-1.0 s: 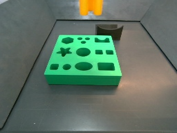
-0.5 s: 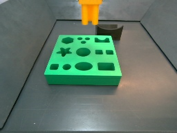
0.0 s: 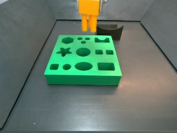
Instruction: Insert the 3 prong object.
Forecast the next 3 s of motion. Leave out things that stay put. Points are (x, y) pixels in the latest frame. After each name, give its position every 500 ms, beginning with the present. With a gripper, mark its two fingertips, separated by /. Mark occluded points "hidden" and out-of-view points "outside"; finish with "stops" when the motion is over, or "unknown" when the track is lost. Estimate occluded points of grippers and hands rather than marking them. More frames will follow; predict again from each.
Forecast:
orange three-prong peg: (89, 12) (84, 14) (80, 16) (83, 25) (82, 28) (82, 32) (82, 36)
robot gripper: (78, 10)/(101, 12) (75, 12)/(94, 16) (74, 14)/(87, 19) (79, 23)/(88, 29) (78, 26)/(85, 32) (78, 31)/(85, 37) (78, 35)/(85, 41)

